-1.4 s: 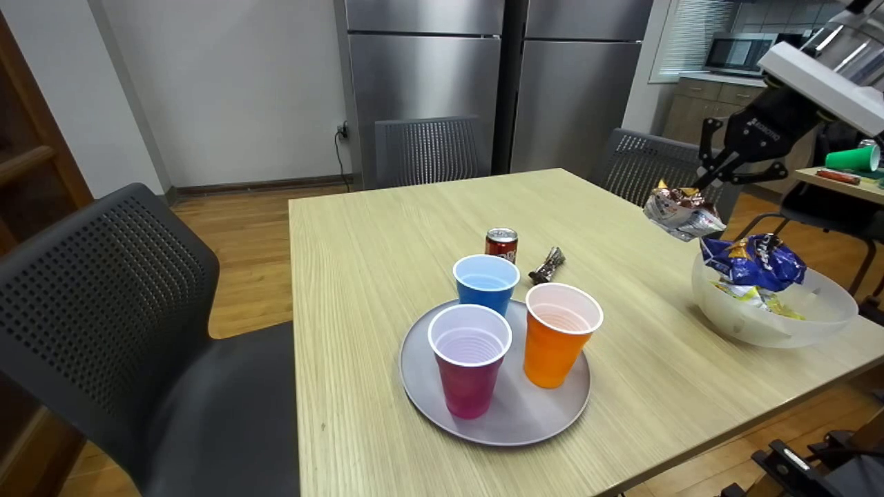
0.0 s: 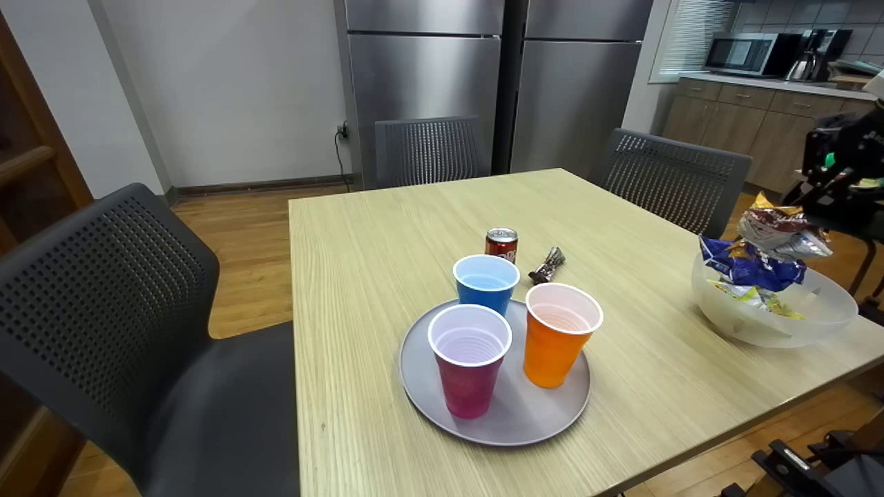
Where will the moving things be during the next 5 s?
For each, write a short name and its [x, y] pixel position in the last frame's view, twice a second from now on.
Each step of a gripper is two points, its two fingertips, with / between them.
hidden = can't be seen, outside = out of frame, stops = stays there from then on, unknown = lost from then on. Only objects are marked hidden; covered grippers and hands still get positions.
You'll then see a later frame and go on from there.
brown and silver snack bag: [782, 231] [787, 243] [792, 255] [797, 267] [790, 274] [784, 281] stops
blue snack bag: [753, 262] [751, 263] [749, 263] [747, 264] [740, 262] [733, 260] stops
gripper: [797, 210]/[796, 209] [817, 219]/[817, 218] [818, 234]/[818, 233] [810, 246]/[810, 245] [797, 256]/[796, 256] [792, 263]/[792, 262] [793, 266]/[789, 263] [811, 268]/[770, 248] [825, 258]/[761, 227] [814, 238]/[753, 209] [781, 223]/[722, 197]

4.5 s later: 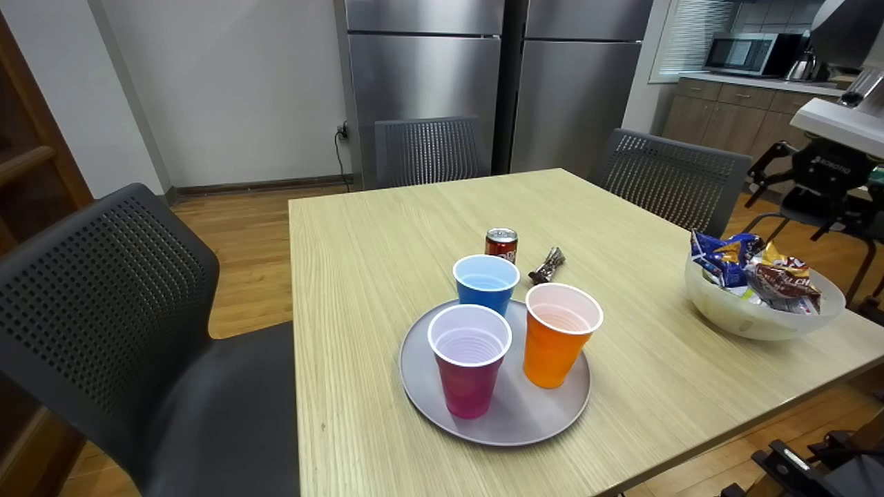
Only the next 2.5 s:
gripper: [813, 237]/[751, 208] [778, 222]/[719, 197] [736, 218]/[677, 198] [722, 224]/[662, 214] [718, 231]/[659, 229] [722, 236]/[662, 236]

